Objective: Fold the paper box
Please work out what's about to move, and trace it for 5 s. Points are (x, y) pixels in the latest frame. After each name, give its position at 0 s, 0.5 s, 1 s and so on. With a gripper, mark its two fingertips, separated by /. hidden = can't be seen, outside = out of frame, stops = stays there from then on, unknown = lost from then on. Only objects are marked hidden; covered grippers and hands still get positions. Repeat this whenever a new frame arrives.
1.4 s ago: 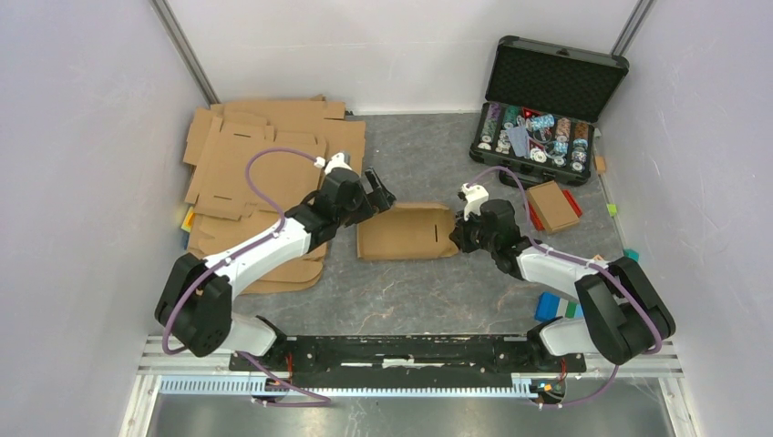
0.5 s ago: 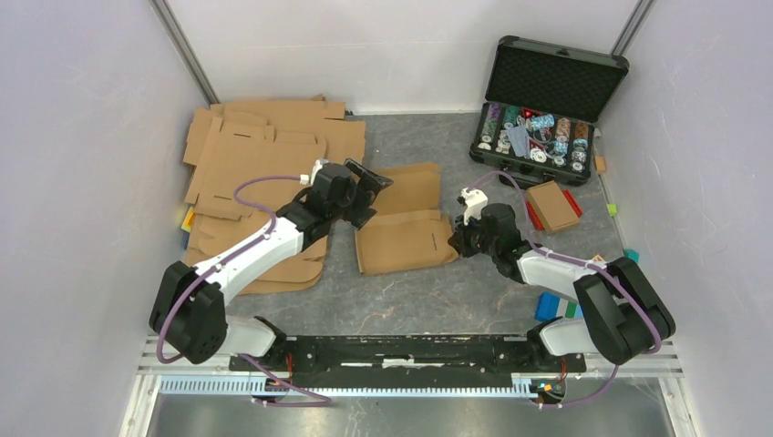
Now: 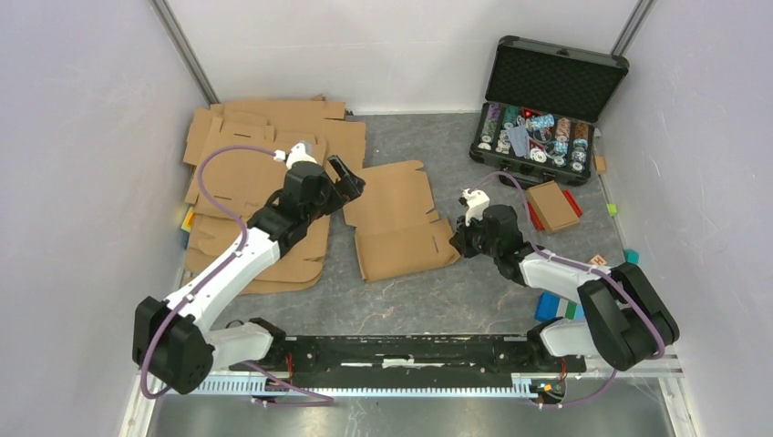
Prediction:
brown cardboard box: (400, 221) (405, 224) (410, 228) (415, 230) (418, 229) (421, 231) (424, 239) (426, 242) stops
robot's left gripper: (335, 197)/(361, 182) (338, 219)/(363, 210) (351, 221)/(372, 212) (366, 214)/(373, 210) (376, 215)/(380, 214) (379, 222)/(387, 224) (382, 234)/(389, 237) (385, 239)/(392, 242) (390, 247)/(395, 250) (394, 252)/(397, 255) (391, 246)/(391, 246)
robot's right gripper: (451, 240)/(453, 239) (463, 247)/(464, 246) (468, 248)/(469, 248) (467, 250)/(468, 249) (468, 250)/(470, 250) (468, 245)/(470, 244) (467, 242)/(469, 241) (460, 244)/(464, 242) (461, 246)/(469, 243) (466, 242)/(481, 236) (475, 235)/(505, 230)

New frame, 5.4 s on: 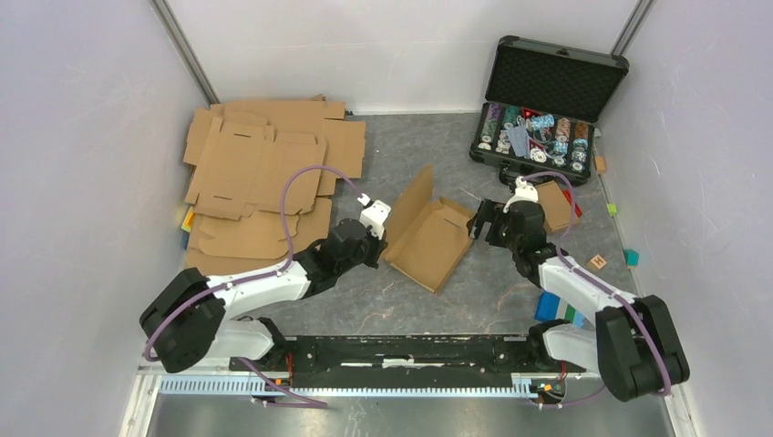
brown cardboard box: (426, 233) (431, 233) (433, 234) (438, 237) (441, 240) (440, 240) (437, 237) (438, 234) (441, 237) stops
robot's left gripper: (386, 242)/(386, 242) (387, 241)/(396, 248) (399, 244)/(408, 251) (405, 246)/(406, 247) (402, 242)/(403, 243) (405, 243)/(406, 244) (408, 241)/(409, 242) (411, 242)/(411, 242) (405, 245)/(405, 245) stops
robot's right gripper: (470, 223)/(499, 228) (463, 211)/(488, 222) (459, 216)/(483, 226) (468, 222)/(494, 232) (478, 228)/(505, 238) (464, 240)/(488, 249) (461, 237)/(484, 246) (460, 236)/(485, 246) (470, 233)/(496, 242) (485, 223)/(506, 238) (483, 218)/(499, 230)

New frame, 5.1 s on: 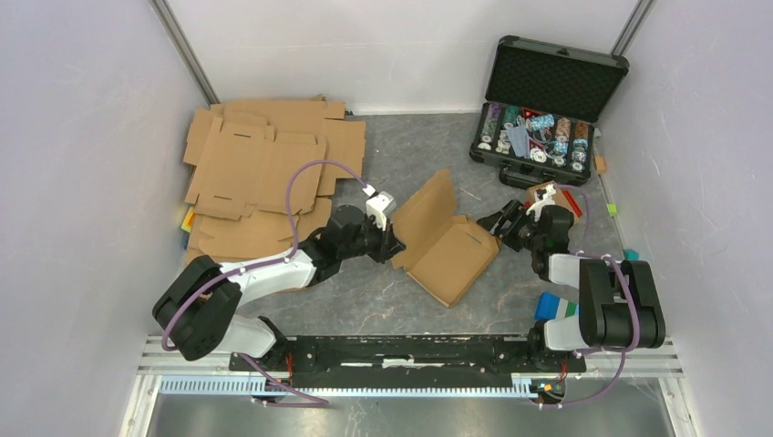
robot's right gripper: (479, 220)/(494, 230) (470, 232)/(484, 235) (468, 245)/(485, 244) (466, 243)/(491, 241) (471, 235)/(490, 236) (485, 226)/(508, 231) (473, 237)/(486, 243) (472, 241)/(482, 245) (474, 242)/(482, 246) (475, 247)/(483, 250) (472, 251)/(485, 251)

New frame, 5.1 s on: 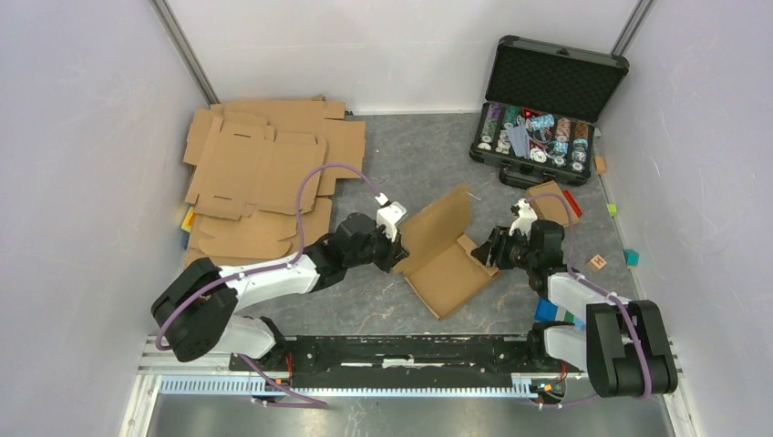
brown cardboard box: (444, 252) (450, 259) (455, 264) (457, 265) (458, 266) (459, 266) (459, 266) (458, 266) (457, 265) stops
robot's left gripper: (408, 253)/(408, 253) (415, 260)/(415, 260) (421, 263)/(421, 263) (423, 263)/(423, 263) (424, 263)/(424, 263) (424, 264)/(424, 264) (424, 263)/(424, 263) (424, 263)/(424, 263) (424, 262)/(424, 262) (421, 259)/(421, 259) (416, 252)/(416, 252)
robot's right gripper: (473, 252)/(486, 251) (475, 251)/(492, 250) (477, 253)/(495, 251) (477, 255)/(496, 252) (484, 250)/(504, 248) (482, 253)/(500, 251) (483, 253)/(495, 251) (480, 256)/(492, 253) (488, 253)/(491, 253) (489, 254)/(491, 253) (481, 259)/(494, 256)

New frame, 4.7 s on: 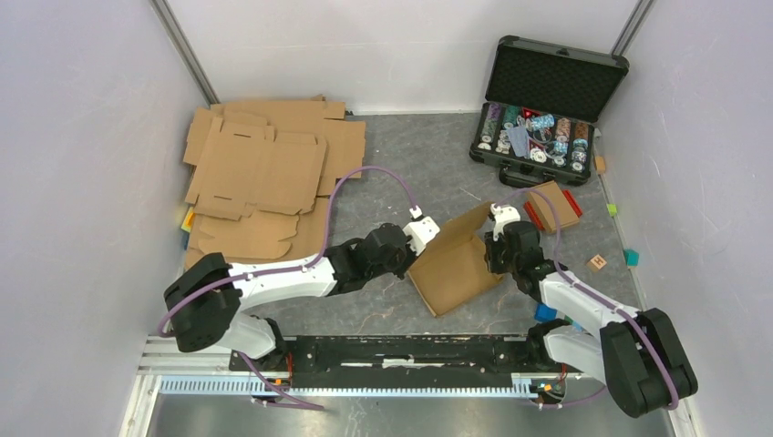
brown cardboard box: (454, 261) (453, 260) (452, 259) (449, 258) (449, 256) (449, 257) (450, 254) (447, 252) (443, 250) stops
robot's left gripper: (417, 253)/(417, 253) (415, 252)/(415, 252) (414, 251)/(414, 251) (404, 244)/(413, 254) (402, 245)/(411, 254) (404, 247)/(412, 255) (401, 244)/(409, 251) (396, 241)/(404, 248) (396, 244)/(398, 245) stops
robot's right gripper: (486, 257)/(492, 255) (478, 264)/(496, 259) (491, 265)/(493, 265) (483, 267)/(497, 264) (474, 247)/(496, 244) (476, 244)/(488, 242) (476, 241)/(487, 239) (474, 231)/(506, 227) (465, 208)/(493, 200) (461, 207)/(472, 202) (458, 207)/(483, 200)

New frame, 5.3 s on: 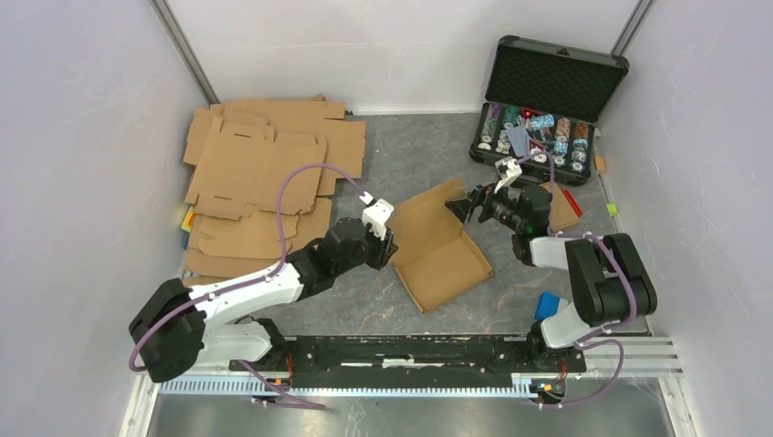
robot's left gripper: (388, 240)/(396, 245) (379, 239)/(388, 244) (382, 245)/(384, 246) (391, 236)/(391, 236) (391, 223)/(391, 223) (392, 222)/(392, 222) (386, 236)/(386, 236) (387, 241)/(387, 241) (387, 205)/(387, 205) (386, 202)/(386, 202) (386, 207)/(391, 207)
robot's right gripper: (447, 202)/(466, 194) (444, 199)/(456, 191) (451, 197)/(460, 191) (466, 200)/(466, 200) (470, 208)/(470, 208) (470, 214)/(470, 214) (465, 226)/(465, 226) (466, 231)/(466, 231) (466, 204)/(466, 204) (462, 199)/(462, 199) (466, 207)/(467, 208)

